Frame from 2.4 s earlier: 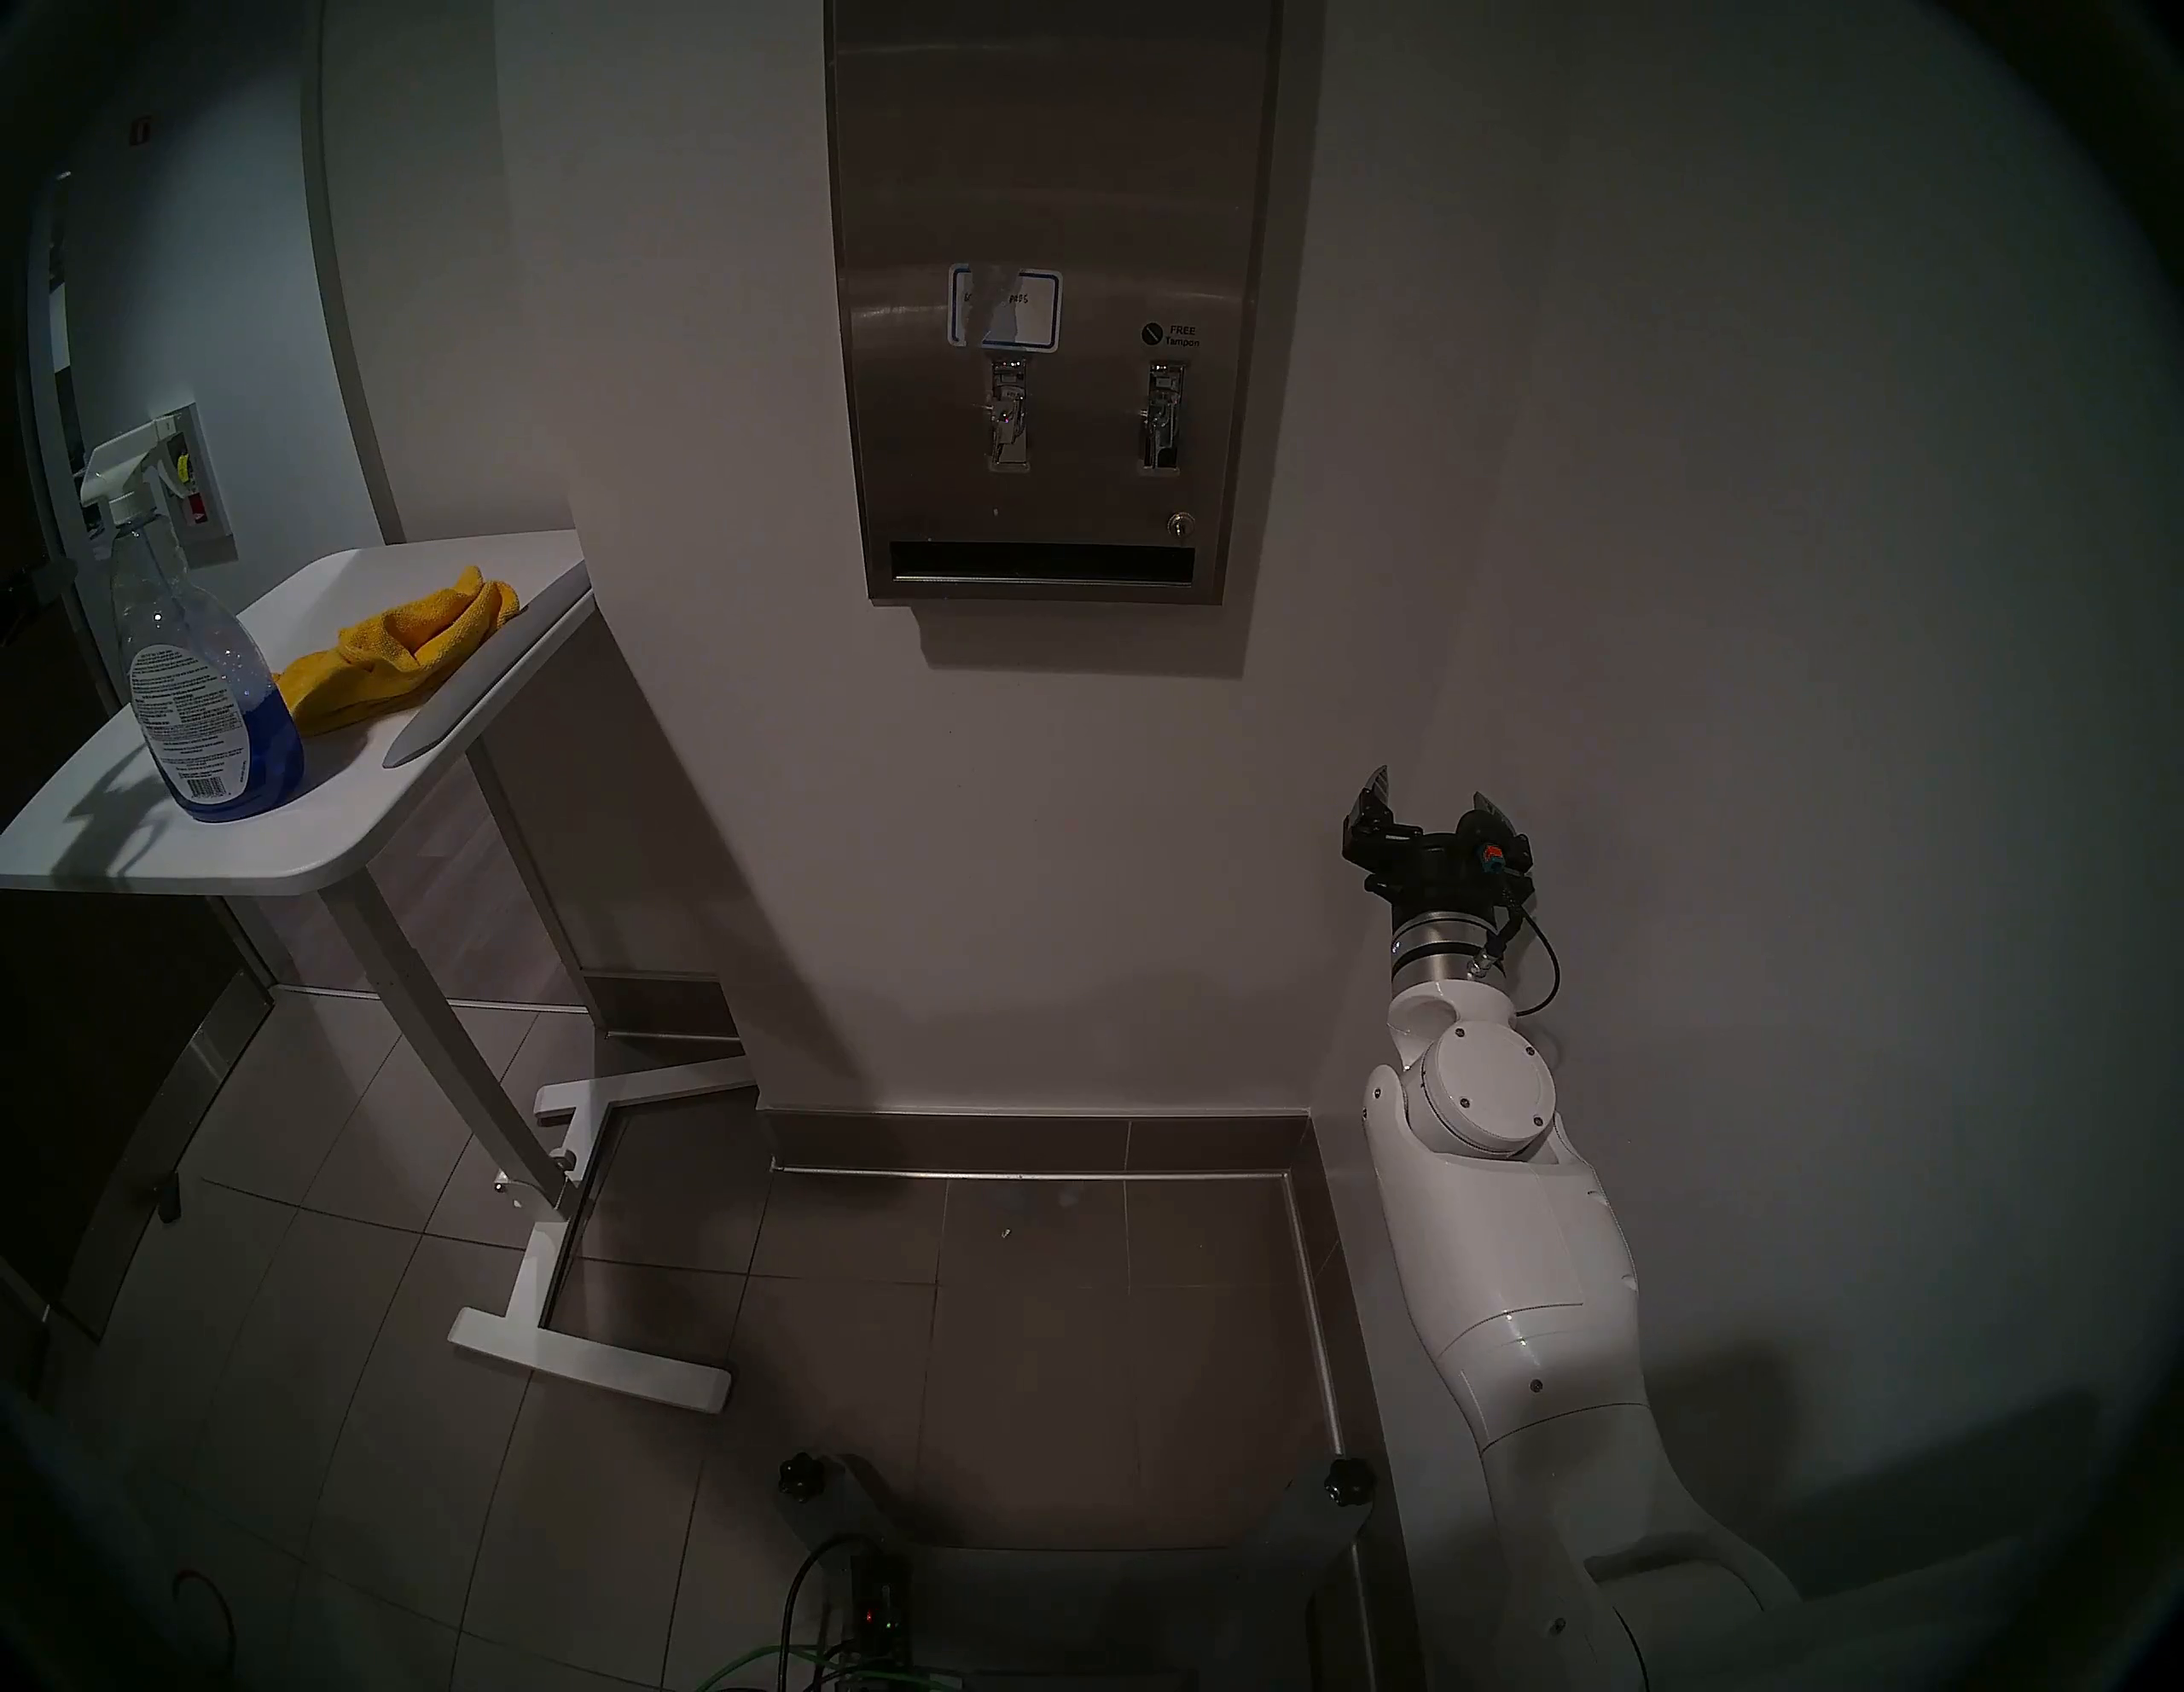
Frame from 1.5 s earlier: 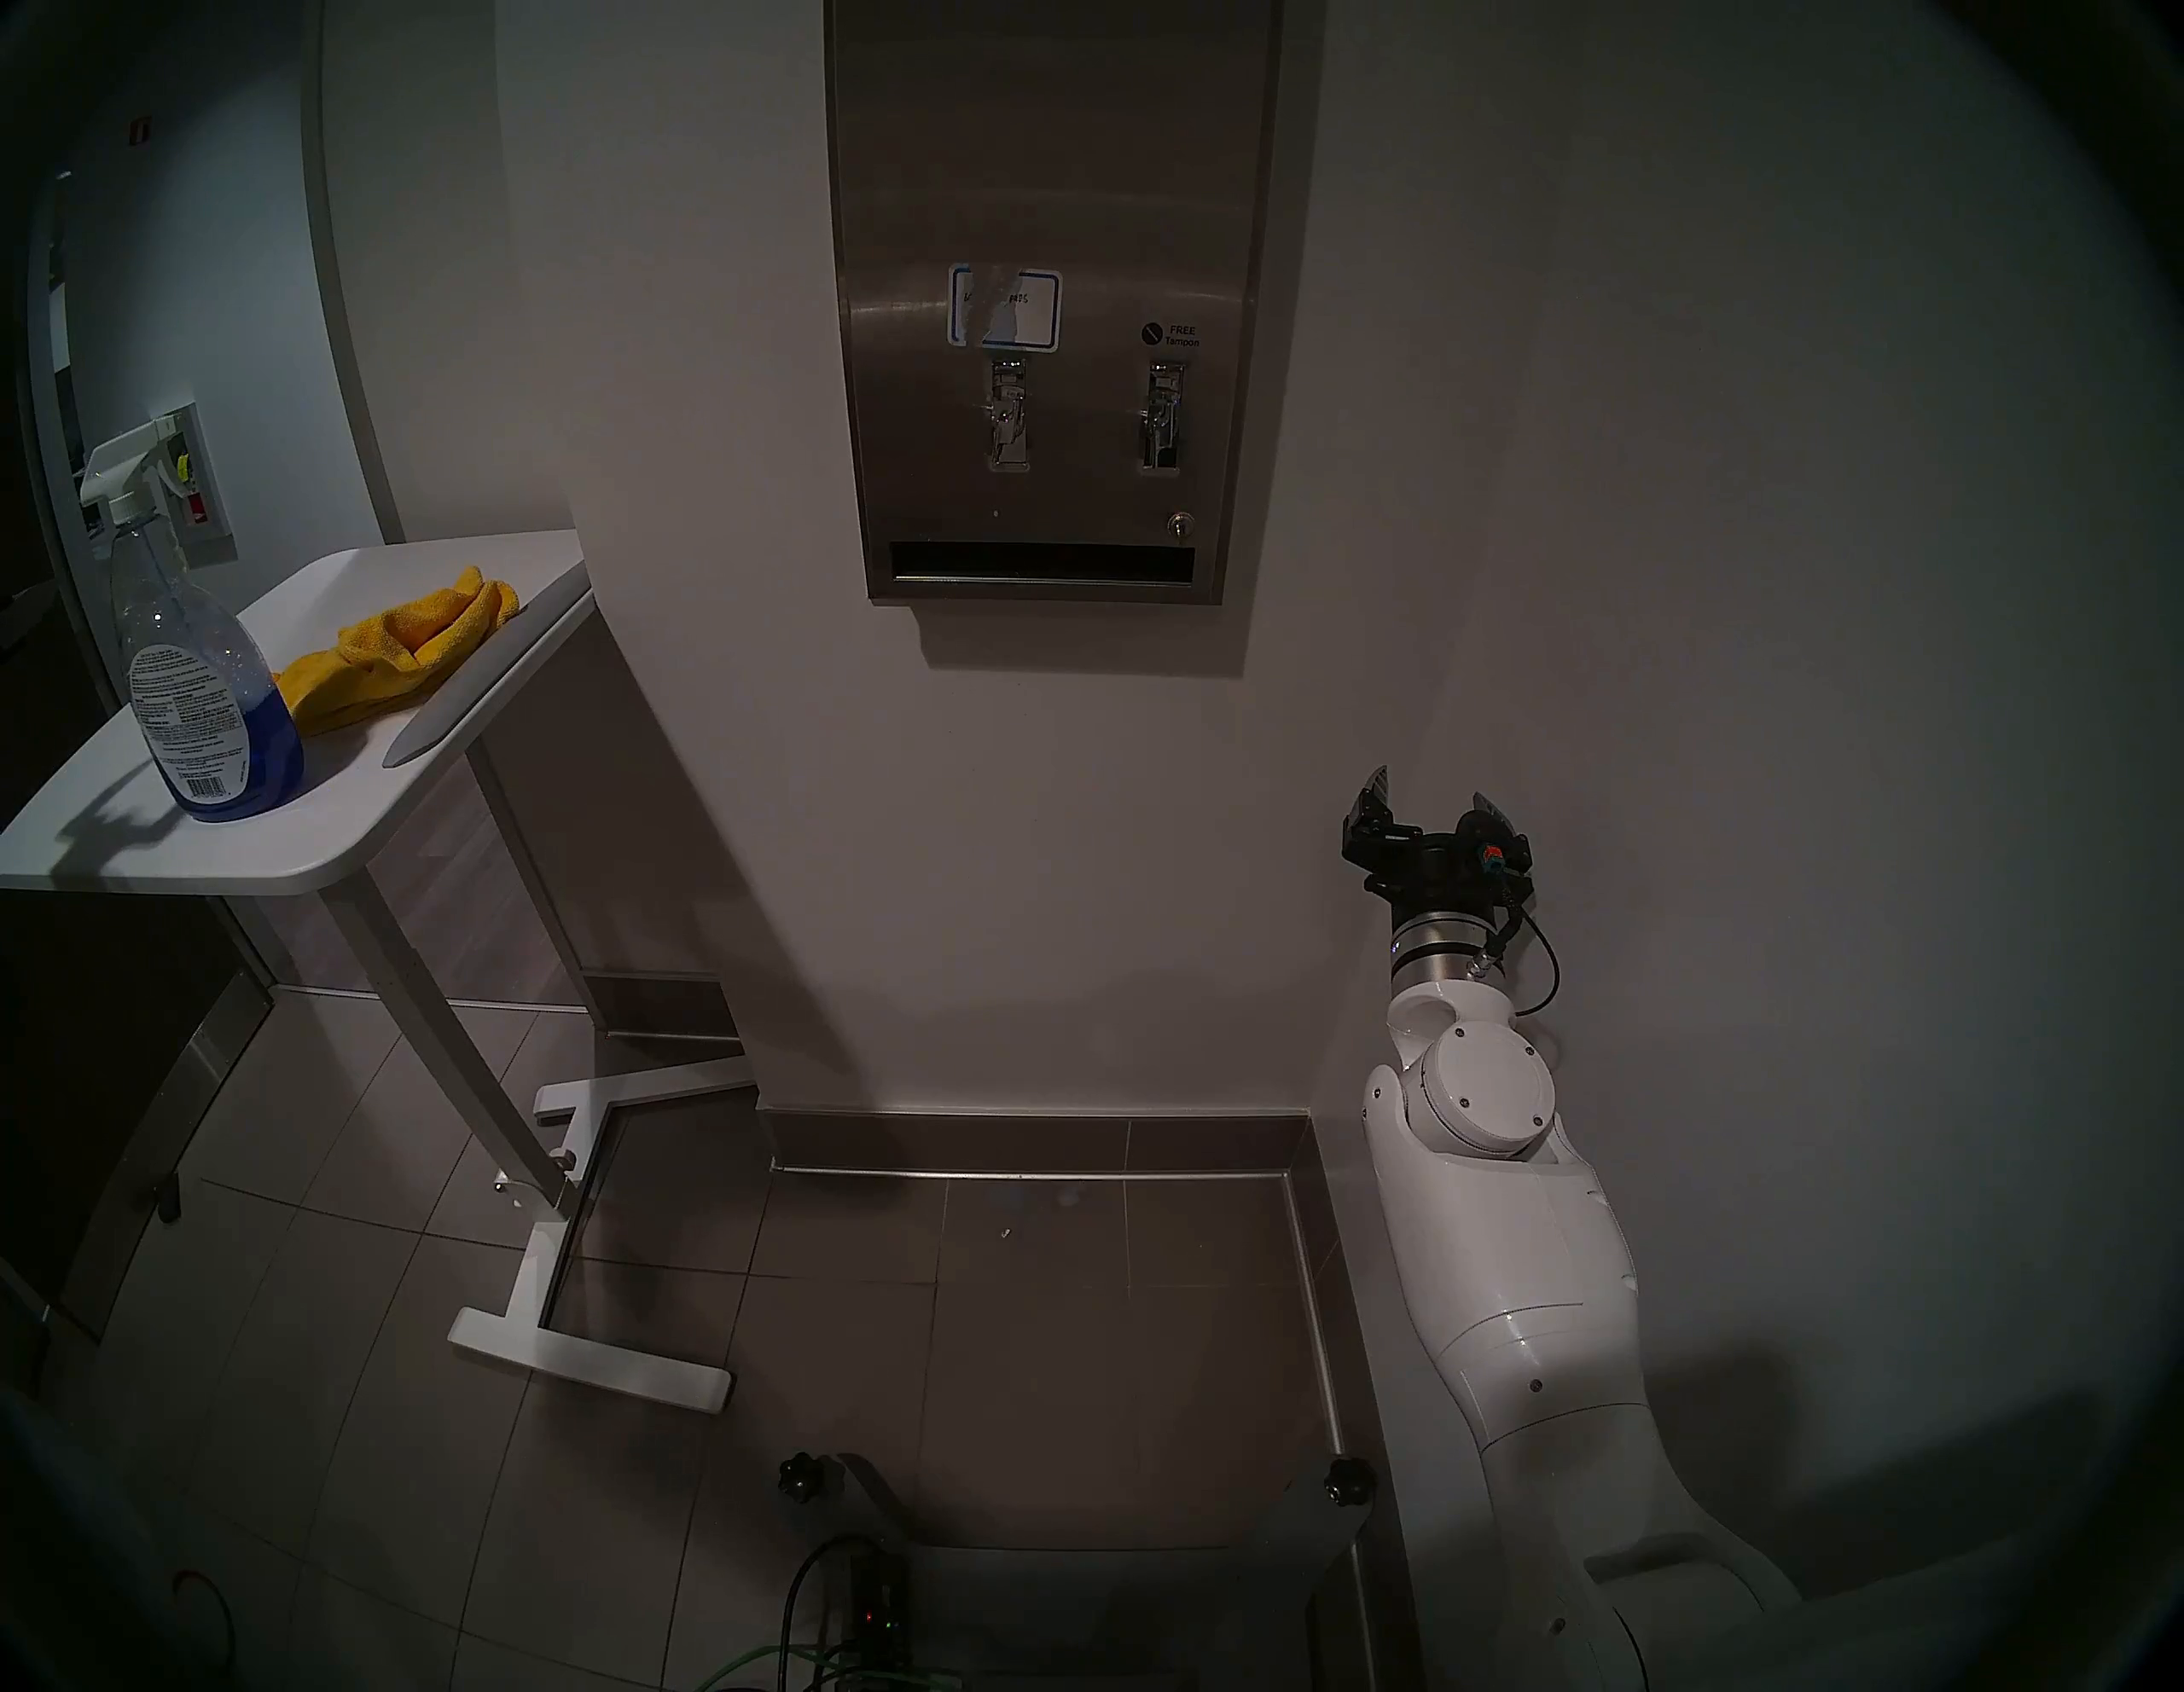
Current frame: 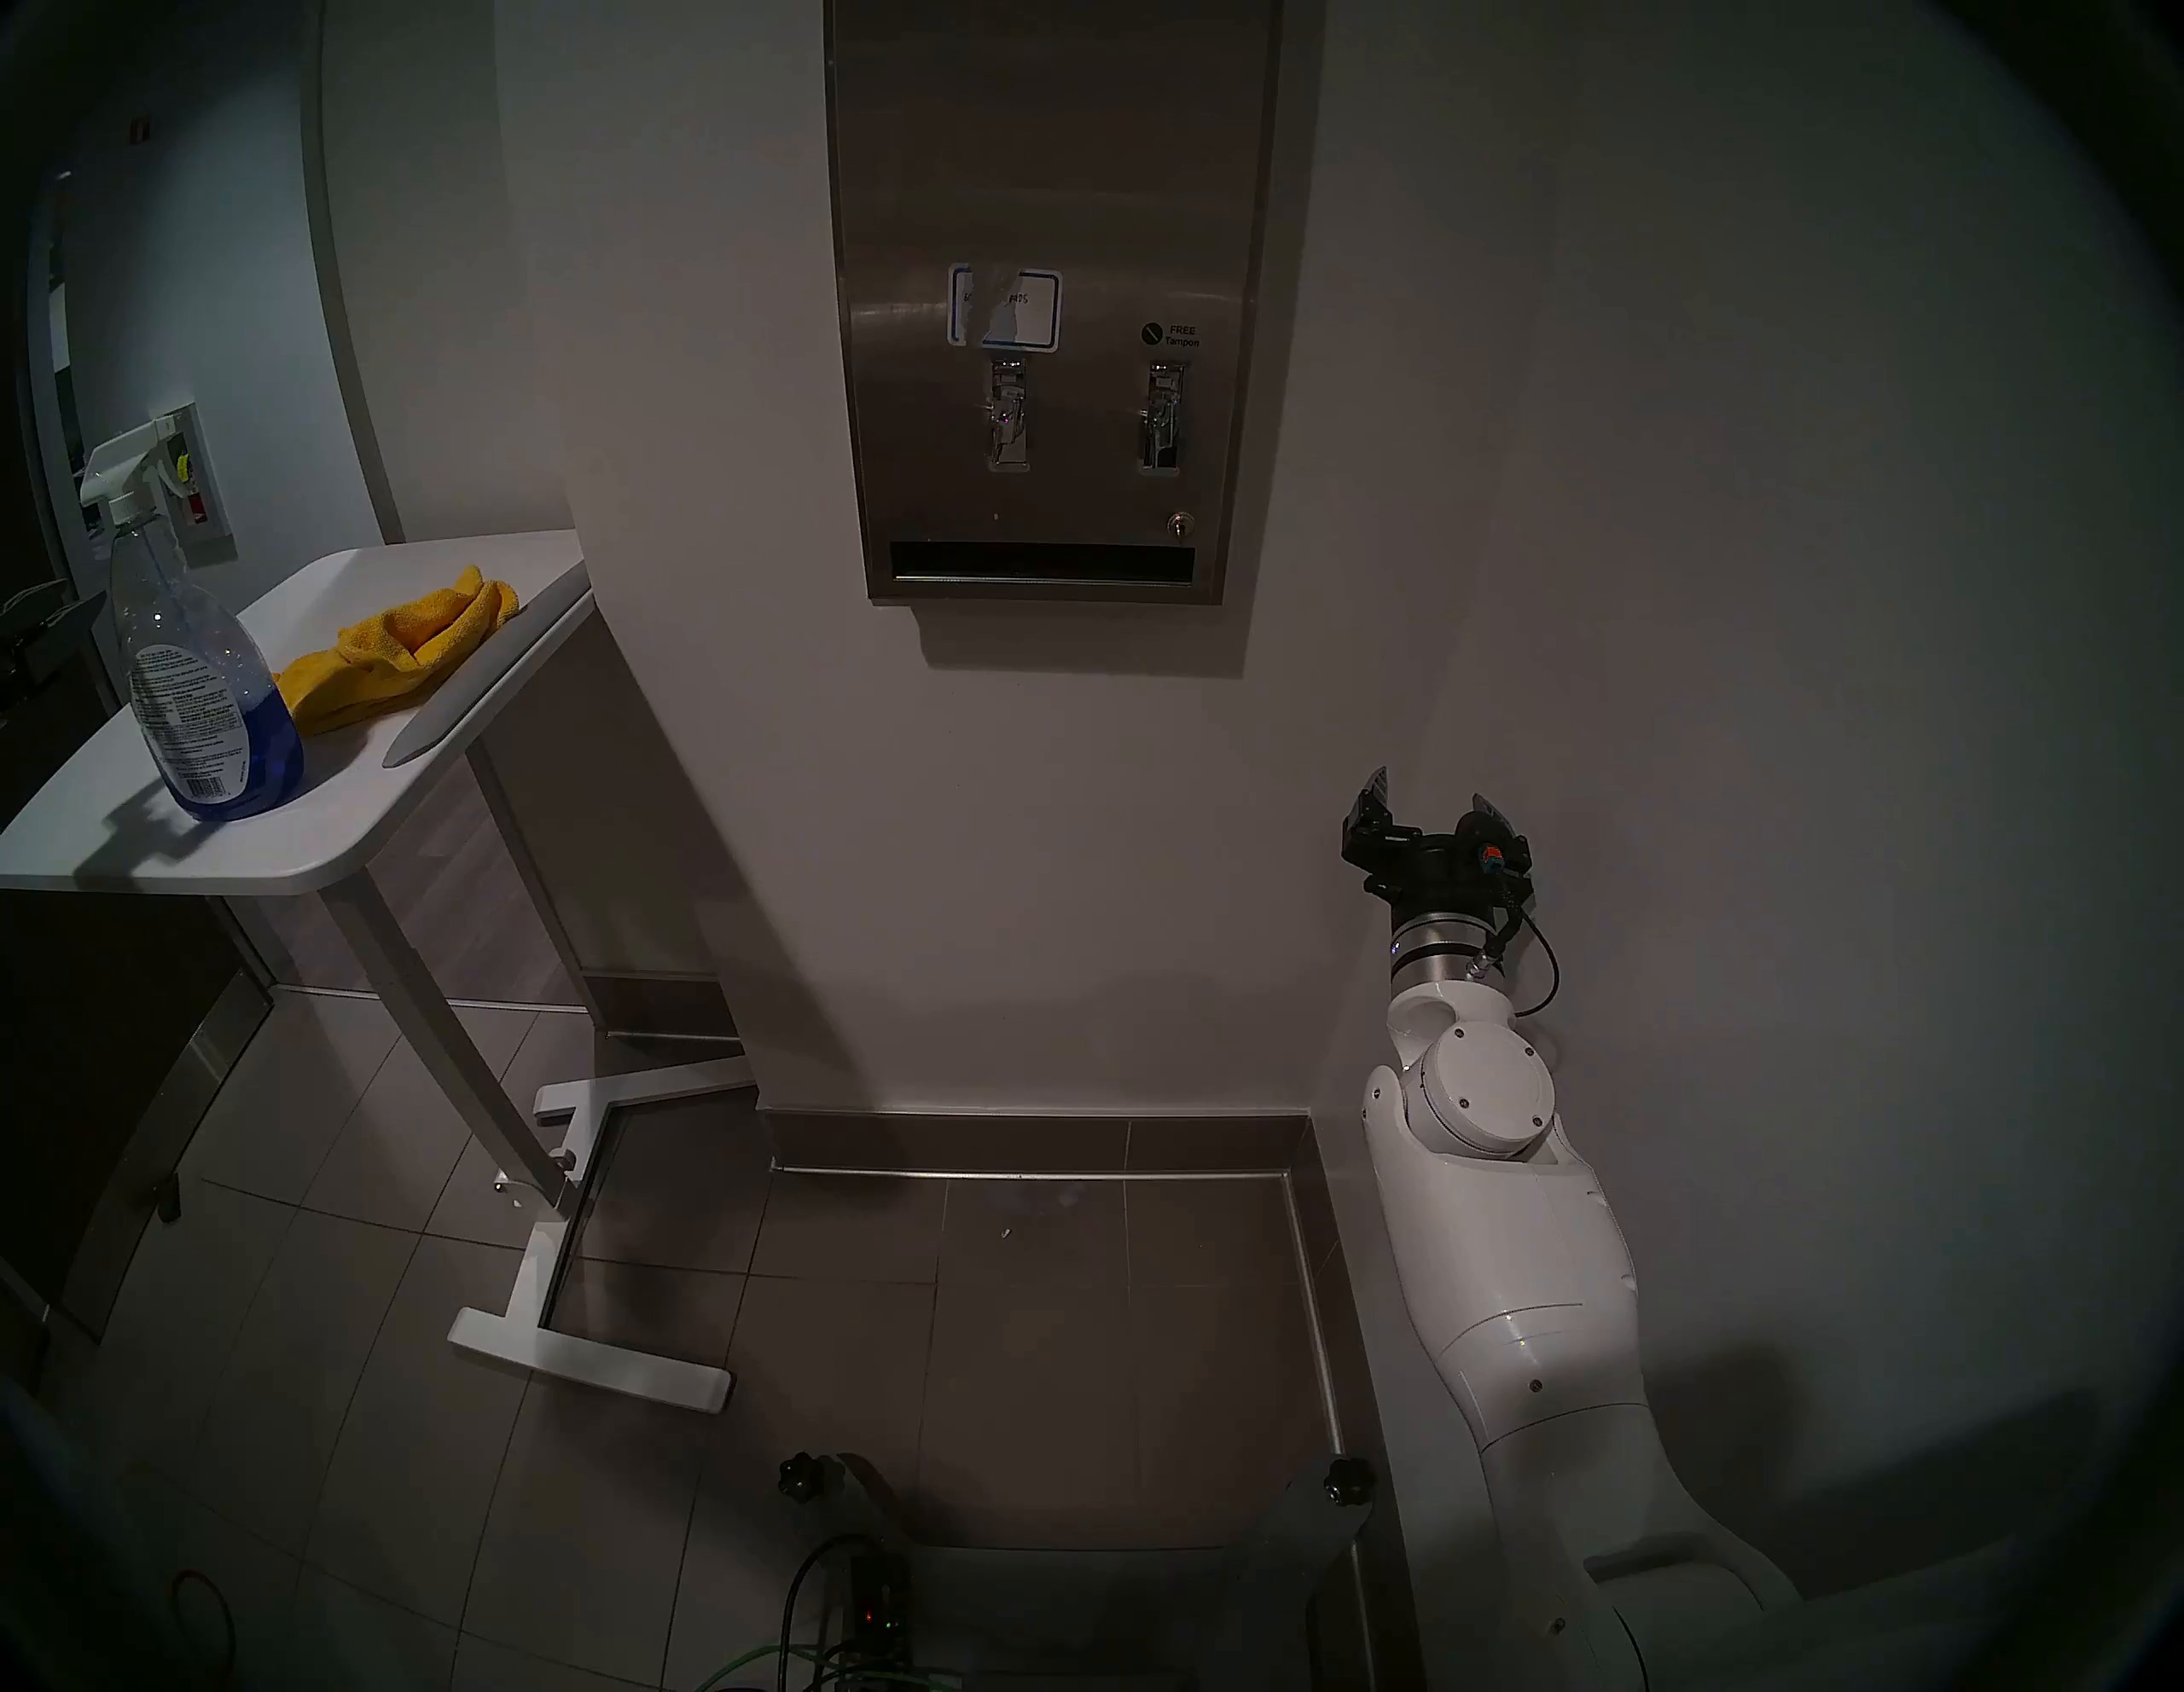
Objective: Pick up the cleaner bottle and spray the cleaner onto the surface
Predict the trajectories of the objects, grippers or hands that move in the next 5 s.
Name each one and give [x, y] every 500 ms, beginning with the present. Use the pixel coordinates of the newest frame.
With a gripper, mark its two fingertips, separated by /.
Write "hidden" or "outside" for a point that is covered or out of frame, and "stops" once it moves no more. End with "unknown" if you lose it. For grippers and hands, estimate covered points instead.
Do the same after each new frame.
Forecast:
spray bottle with blue cleaner: [191, 662] [196, 658] [201, 654] [205, 652] [206, 652] [208, 652] [214, 649] [218, 635] [235, 623] [250, 583] [272, 505]
robot's left gripper: outside outside outside/[131, 622] [141, 587]/[151, 604] [147, 569]/[158, 585] [151, 565]/[164, 580] [156, 564]/[166, 573] [162, 556]/[169, 558] [176, 544]/[186, 543] [200, 498]/[211, 499] [223, 415]/[234, 415]

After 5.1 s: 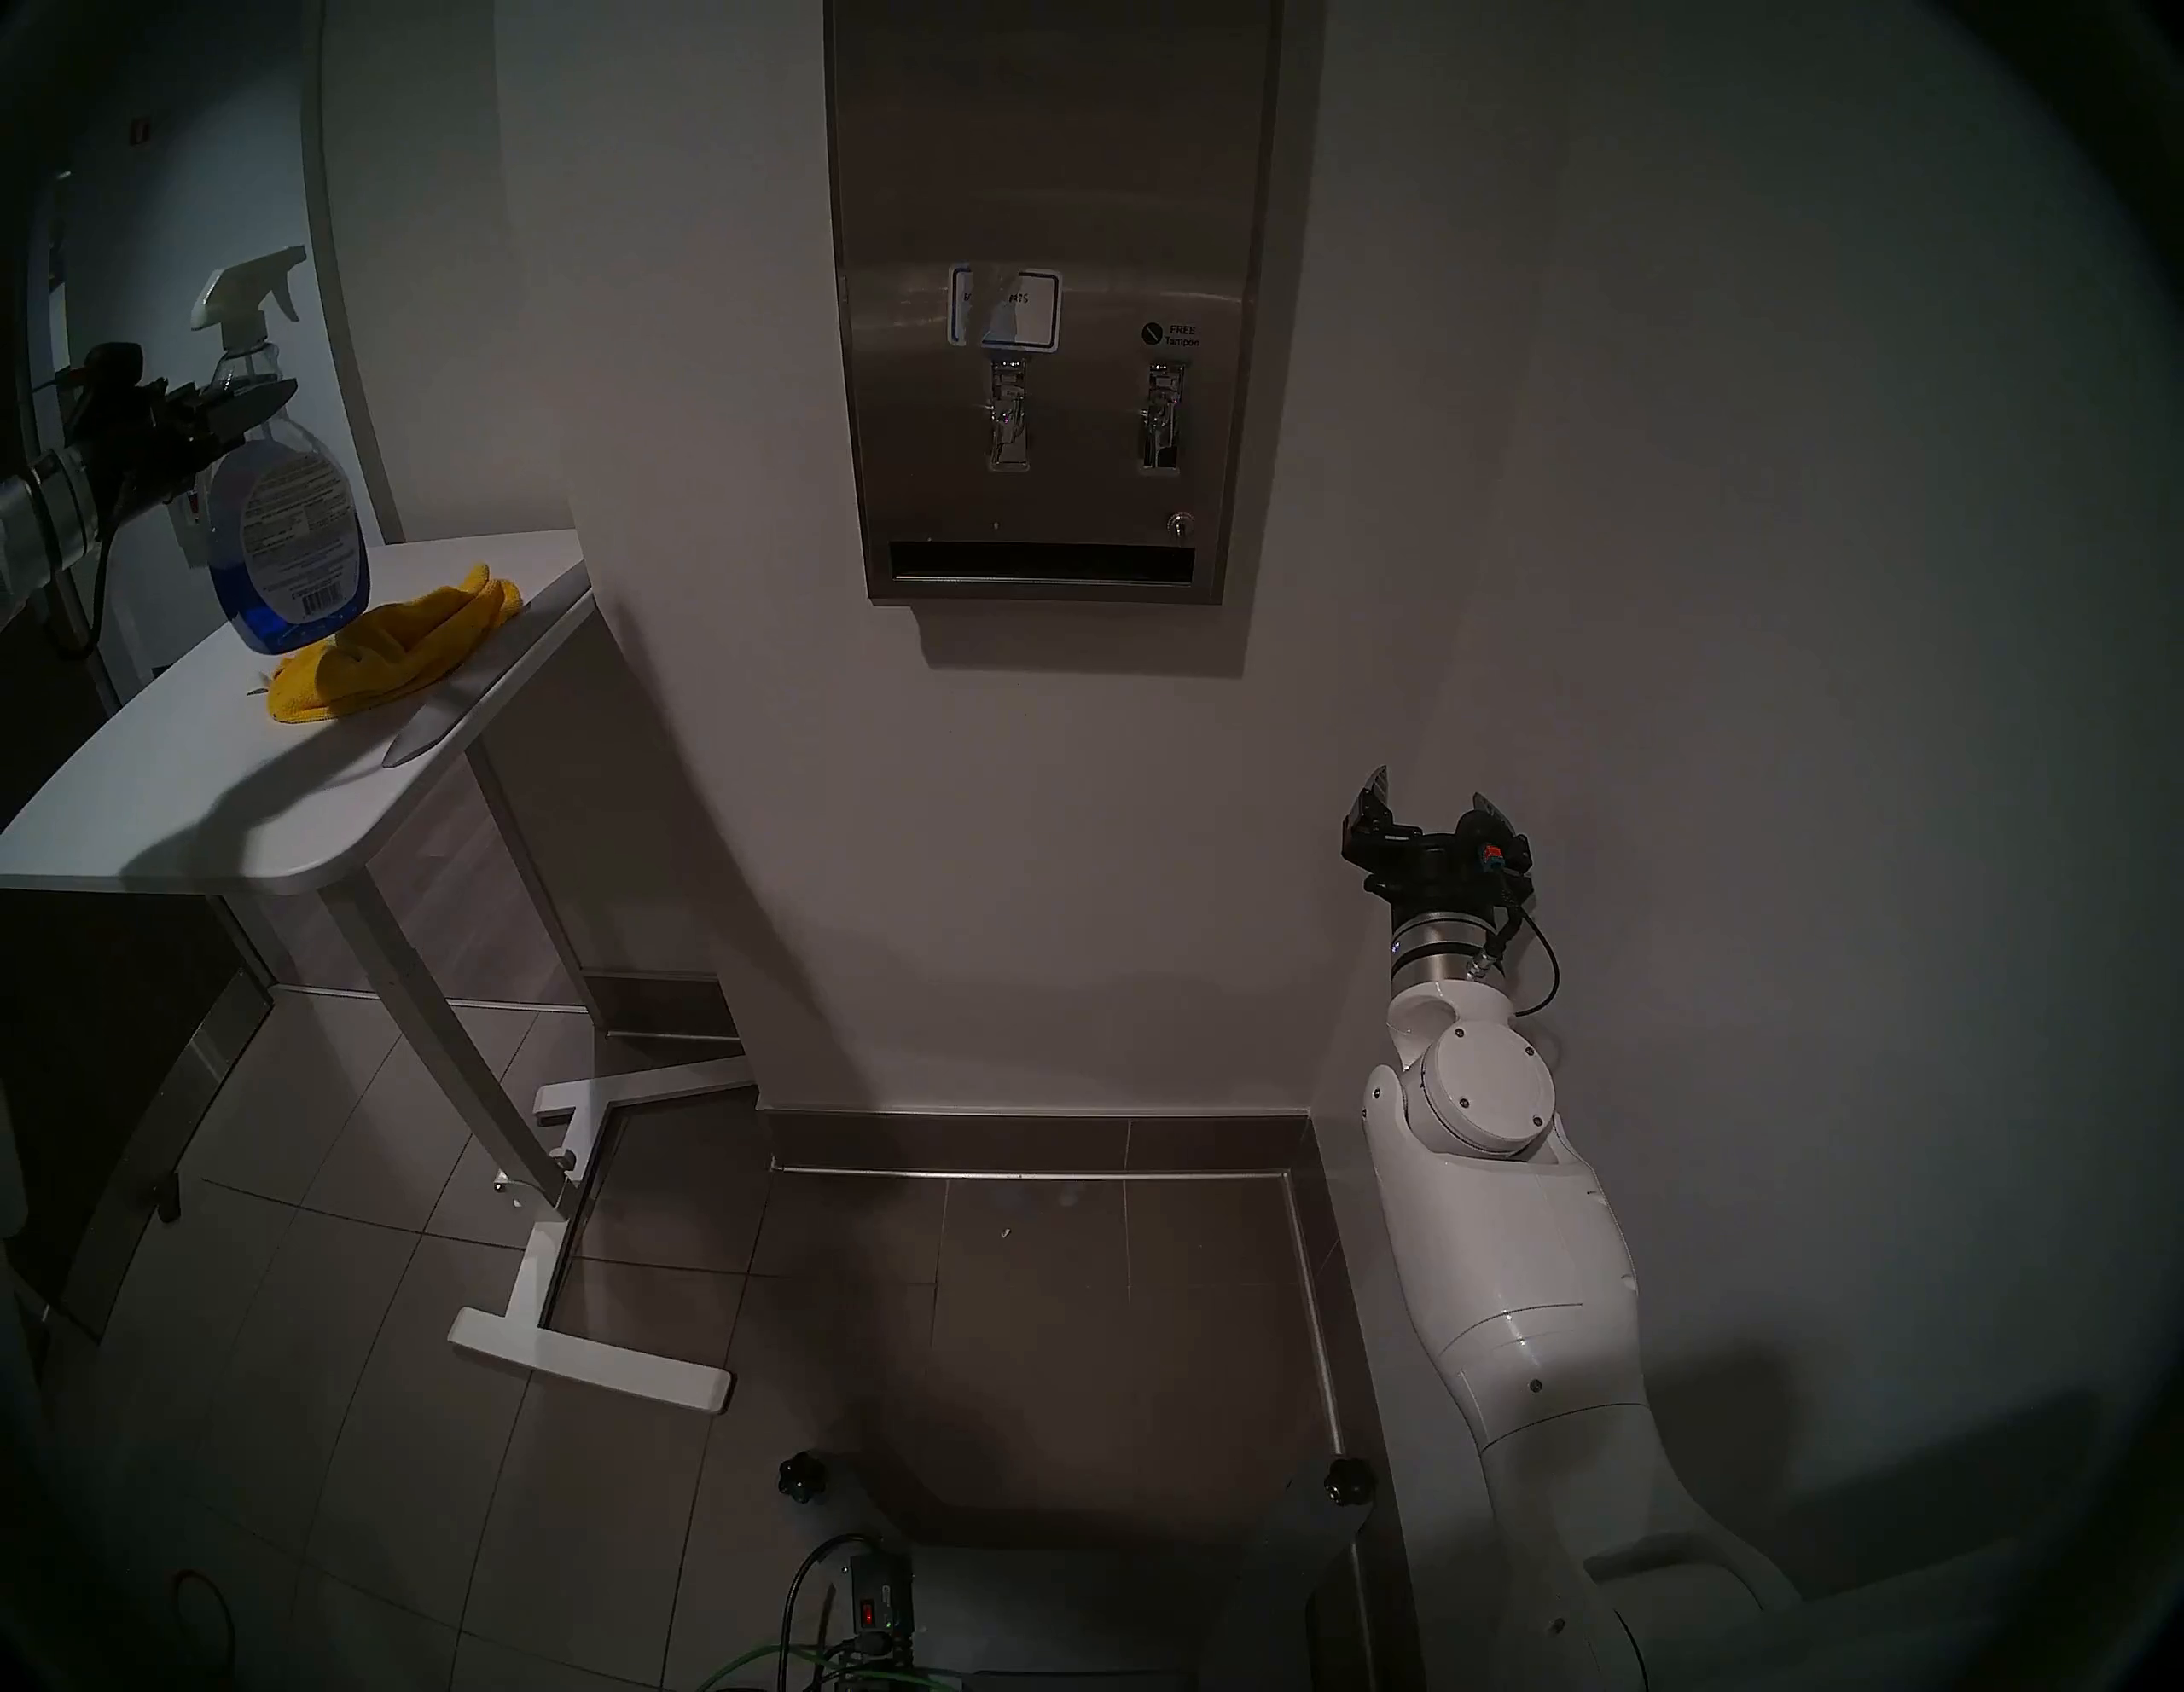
spray bottle with blue cleaner: [276, 488] [360, 464] [444, 440] [517, 449] [590, 459] [672, 459] [747, 452] [770, 433] [807, 452] [855, 472] [875, 466]
robot's left gripper: [230, 399]/[242, 398] [309, 338]/[326, 339] [398, 329]/[420, 331] [459, 345]/[487, 346] [544, 347]/[575, 348] [642, 337]/[675, 339] [717, 344]/[753, 347] [711, 313]/[752, 311] [742, 345]/[786, 339] [815, 364]/[860, 363] [840, 381]/[884, 384]

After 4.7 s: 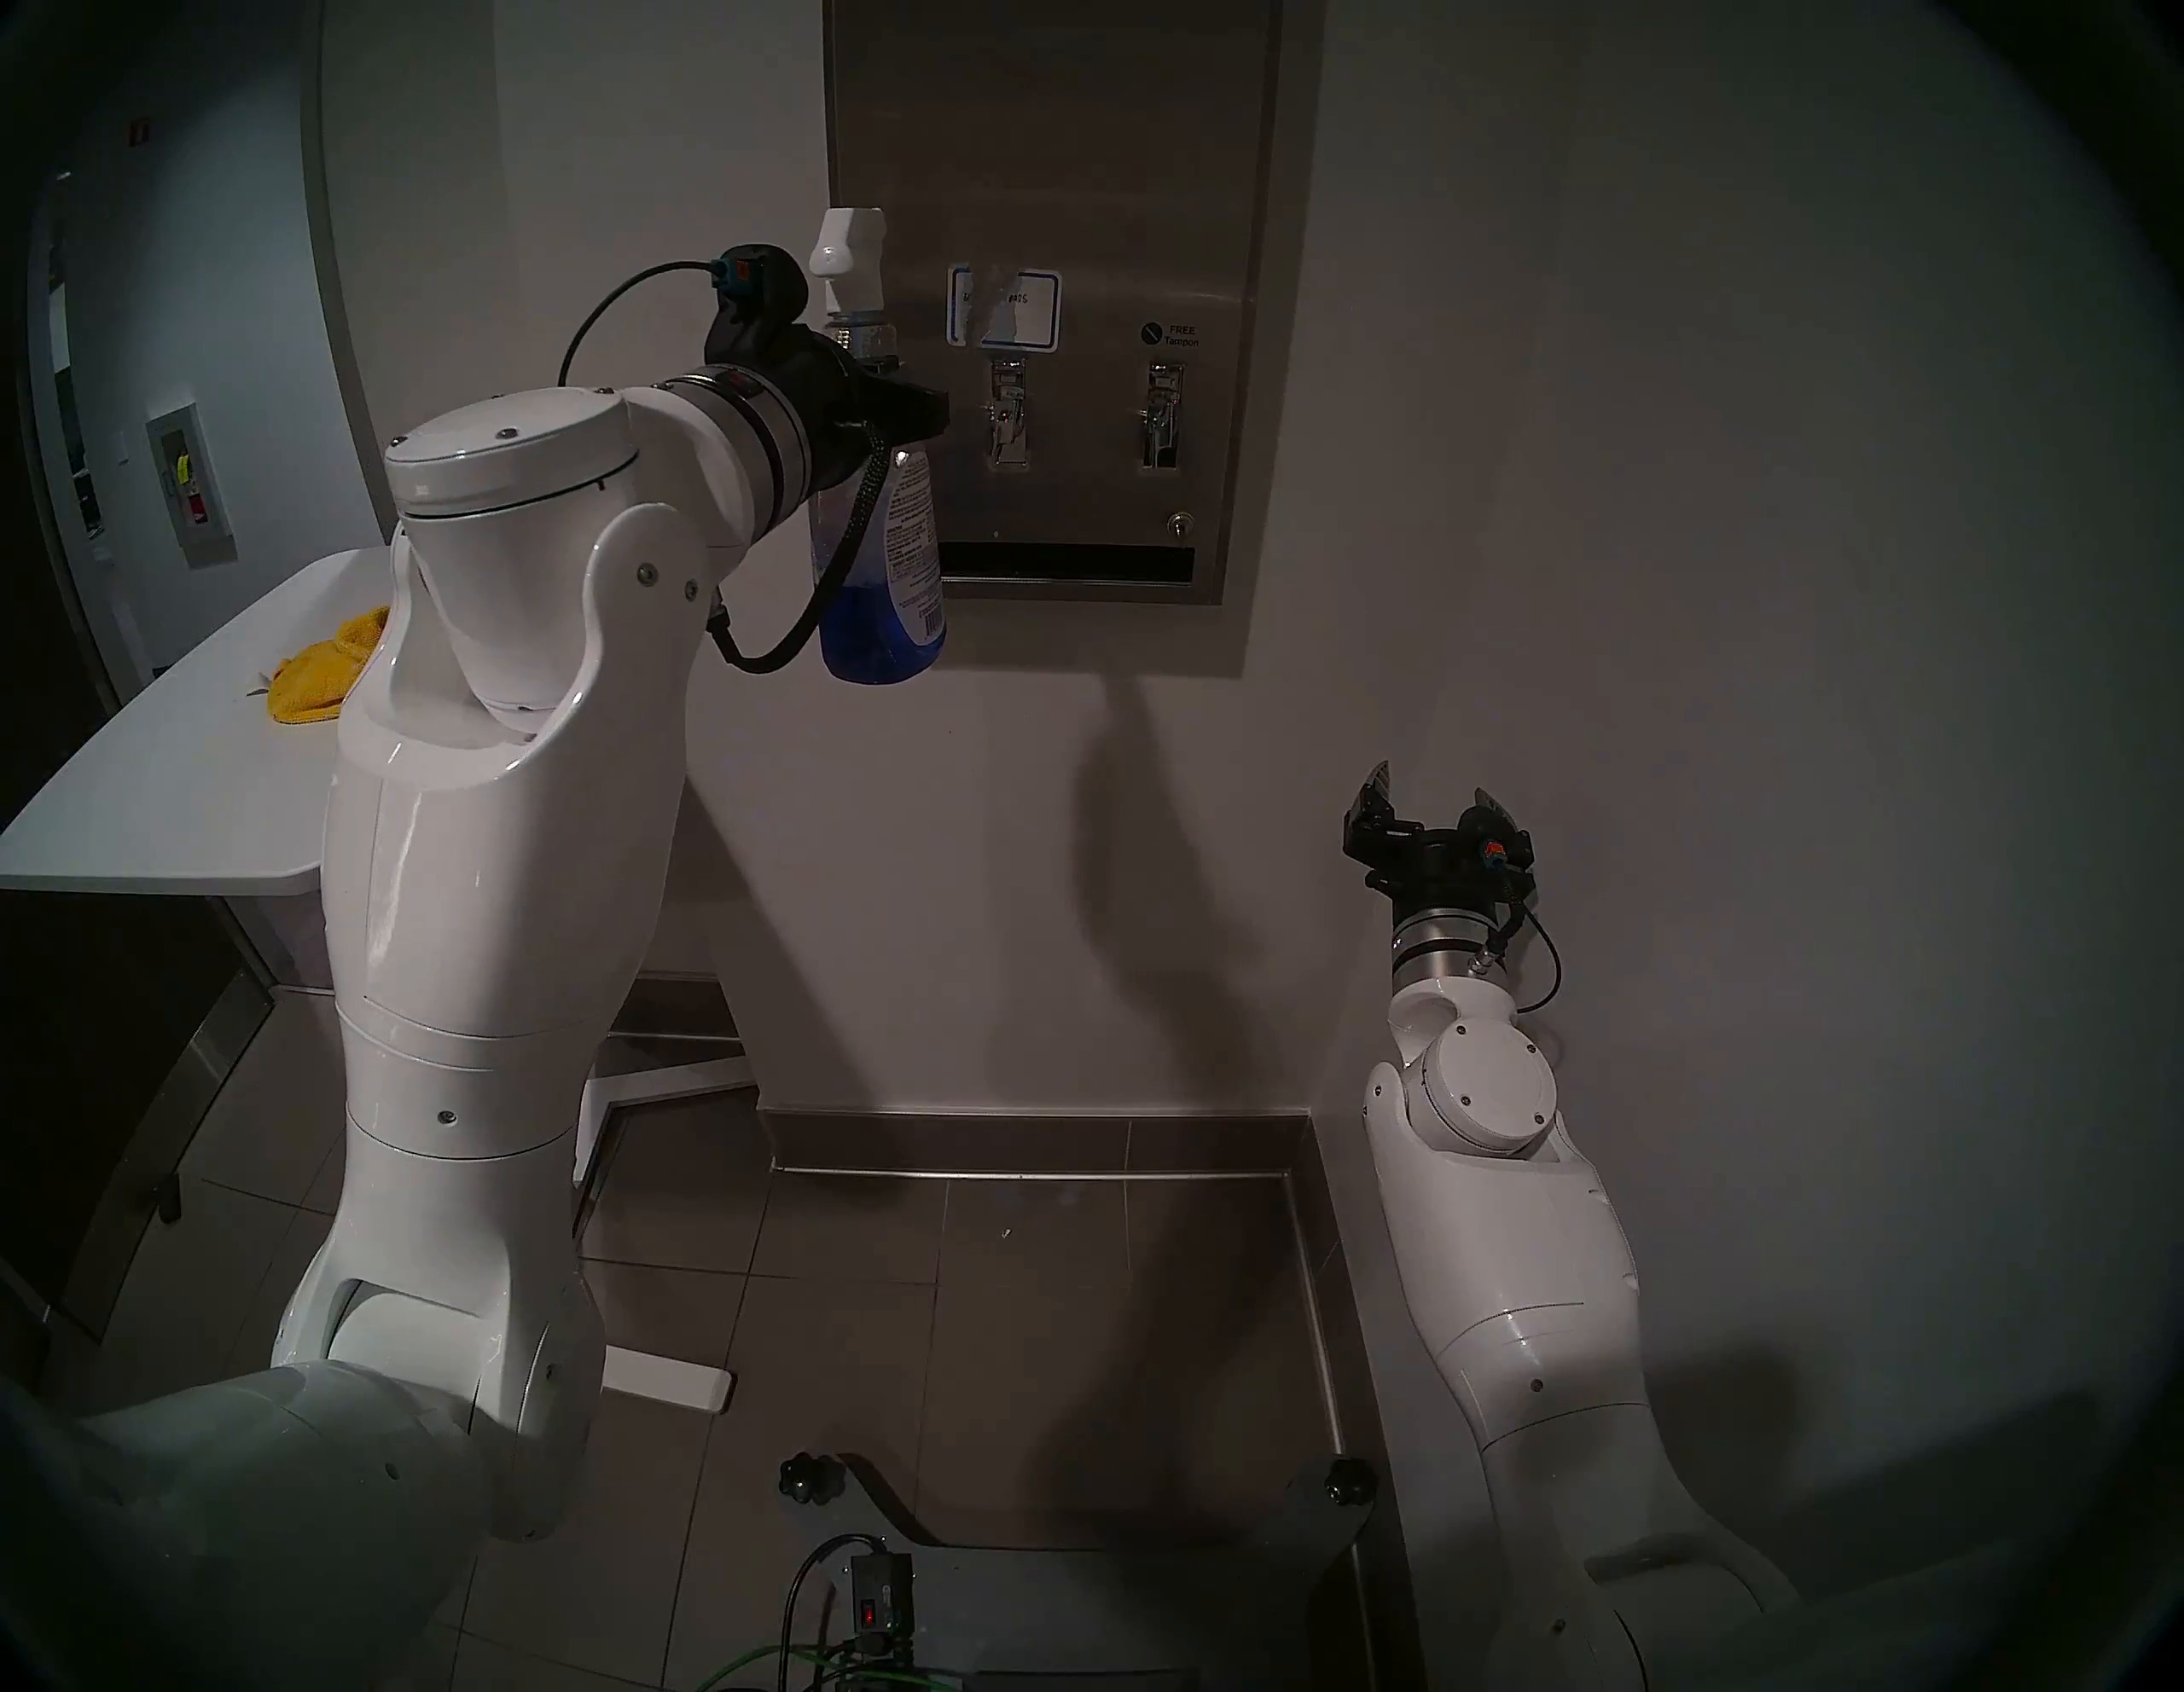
spray bottle with blue cleaner: [870, 478] [878, 457] [886, 437] [895, 420] [897, 408] stops
robot's left gripper: [833, 374]/[878, 375] [832, 369]/[877, 372] [846, 330]/[891, 332] [864, 314]/[910, 318] [862, 303]/[907, 307] stops
robot's right gripper: [1479, 822]/[1390, 794] [1479, 821]/[1390, 794] [1479, 822]/[1390, 795] [1479, 822]/[1390, 795] [1479, 822]/[1390, 795] [1473, 816]/[1384, 790] [1415, 737]/[1323, 723] [1402, 652]/[1307, 646] [1444, 530]/[1342, 525] [1451, 441]/[1346, 435] [1443, 403]/[1340, 394]

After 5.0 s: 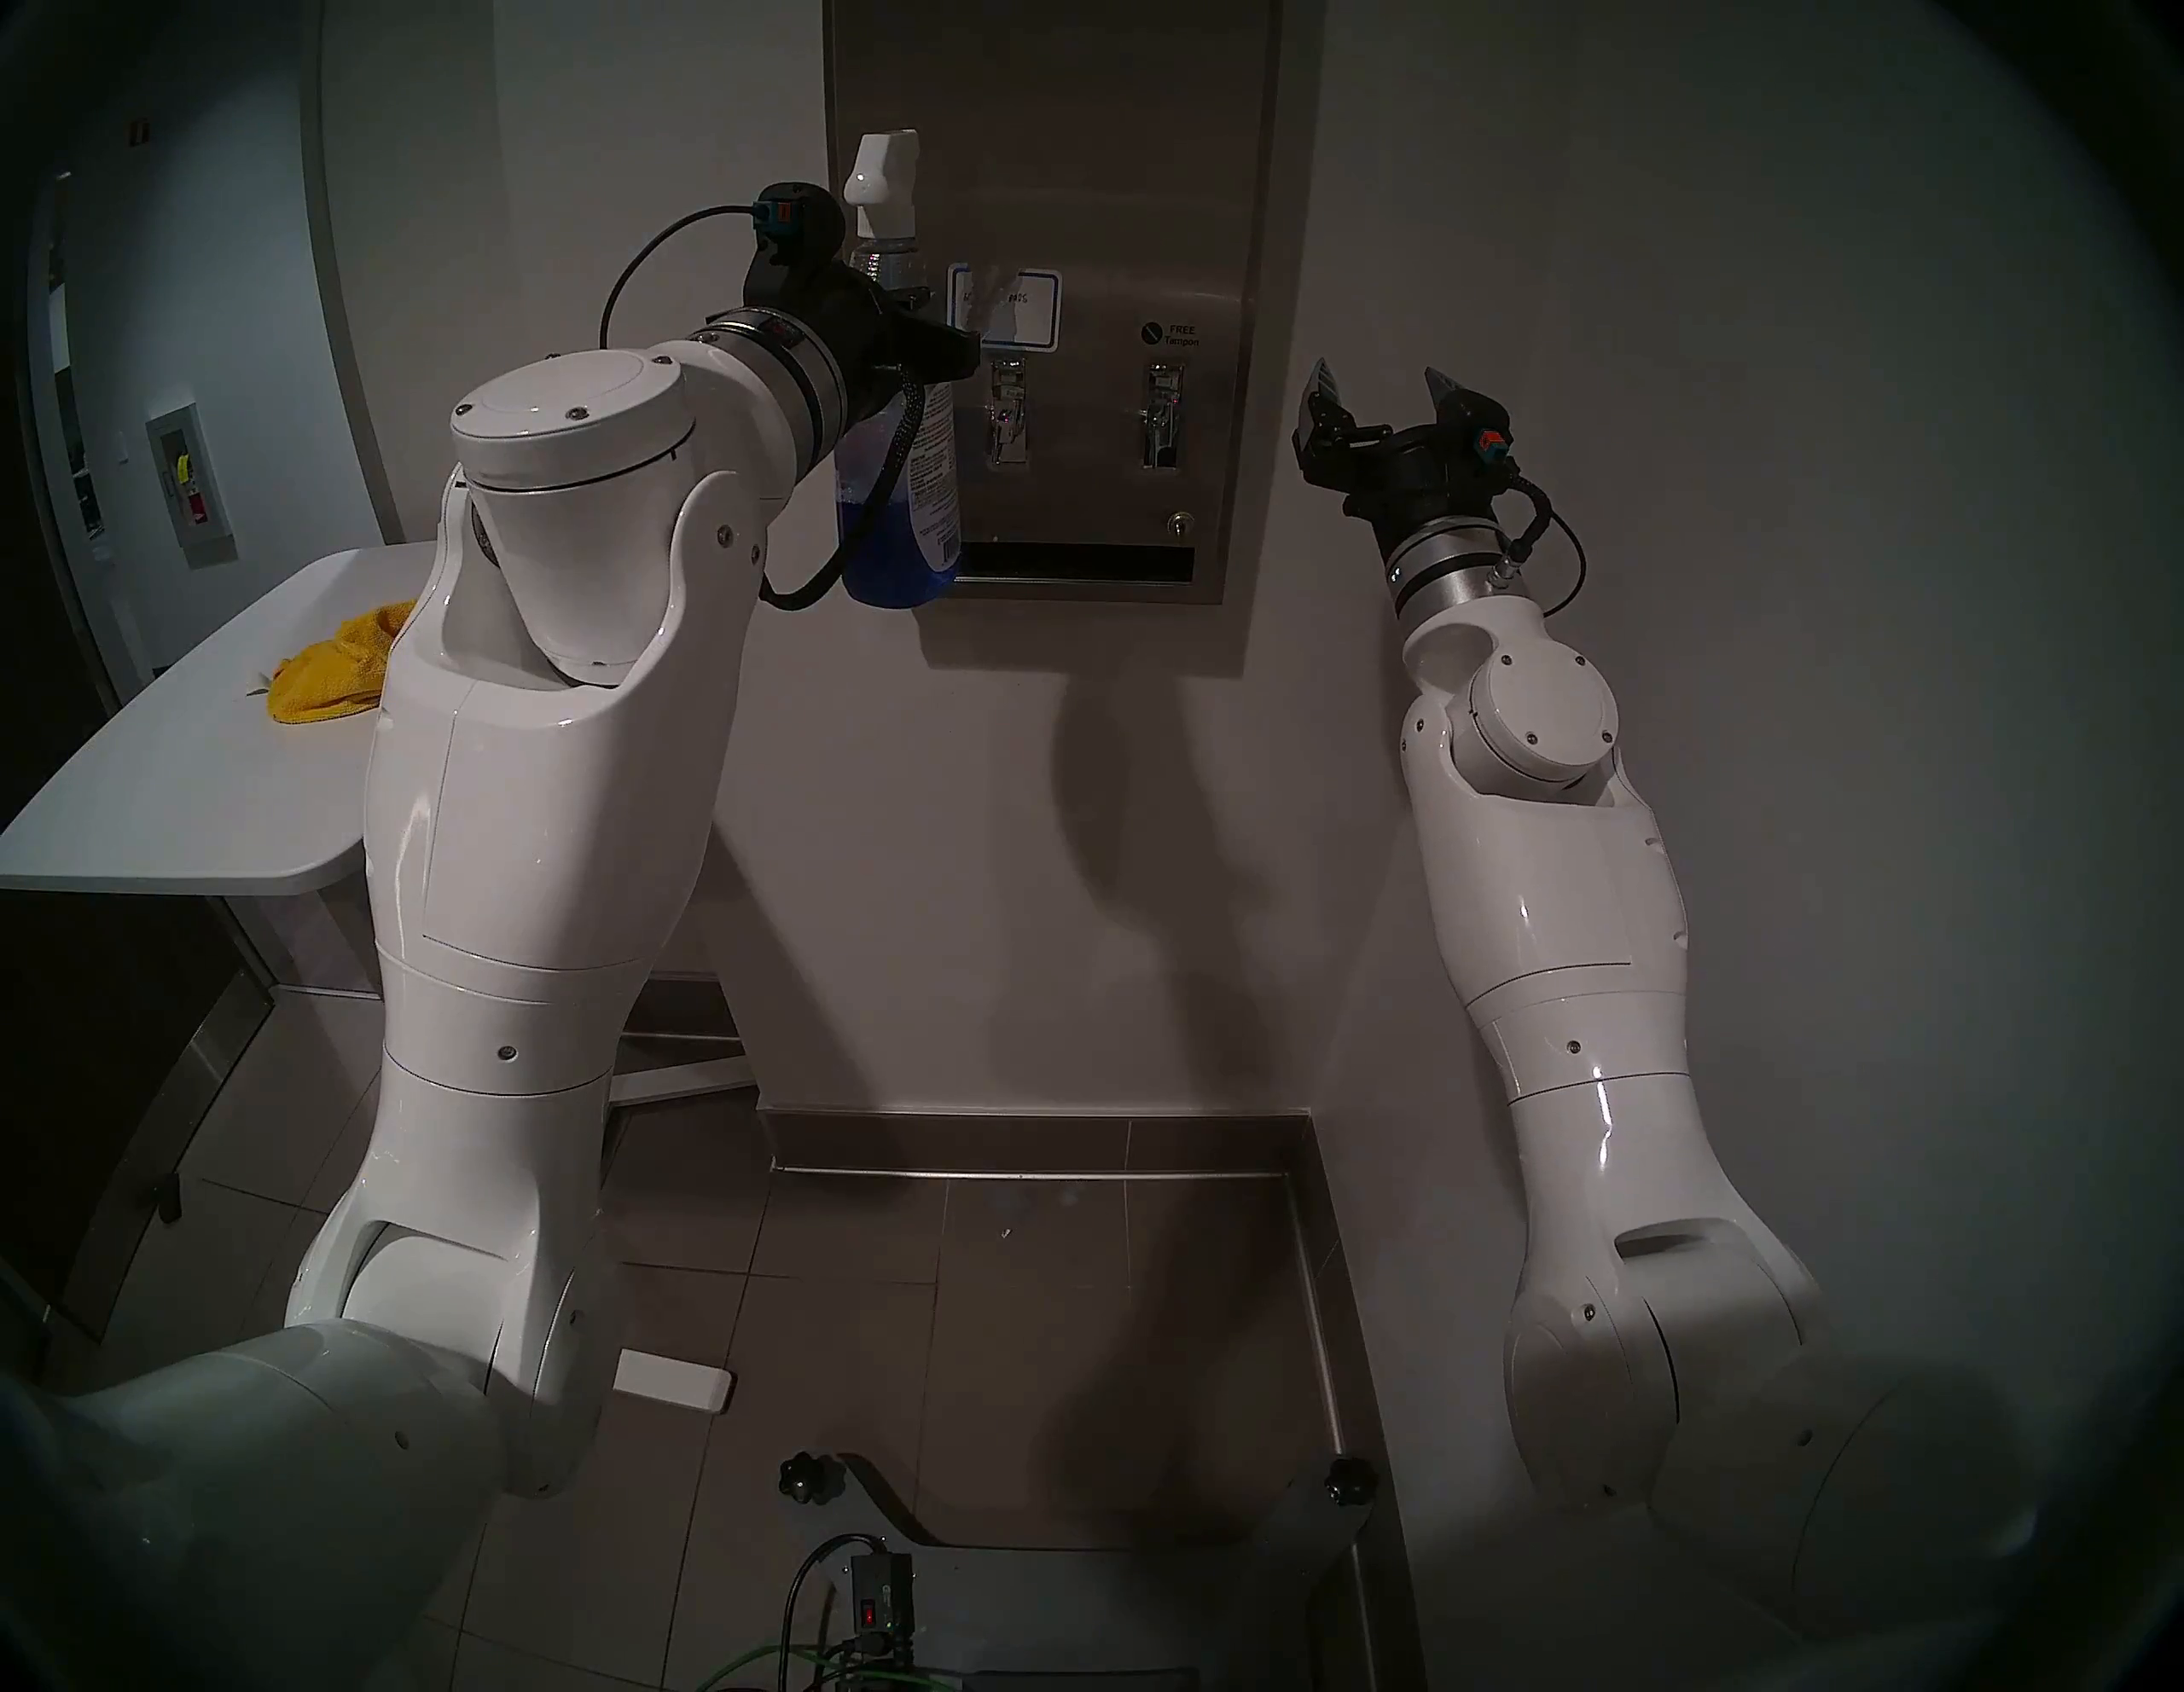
robot's right gripper: [1443, 403]/[1340, 394] [1350, 375]/[1249, 394] [1304, 383]/[1216, 415] [1317, 351]/[1240, 370] [1265, 307]/[1203, 306] [1181, 292]/[1123, 287] [1128, 289]/[1071, 285] [1131, 266]/[1072, 261] [1067, 292]/[1023, 292] [1041, 275]/[1014, 276] [1020, 211]/[999, 216]

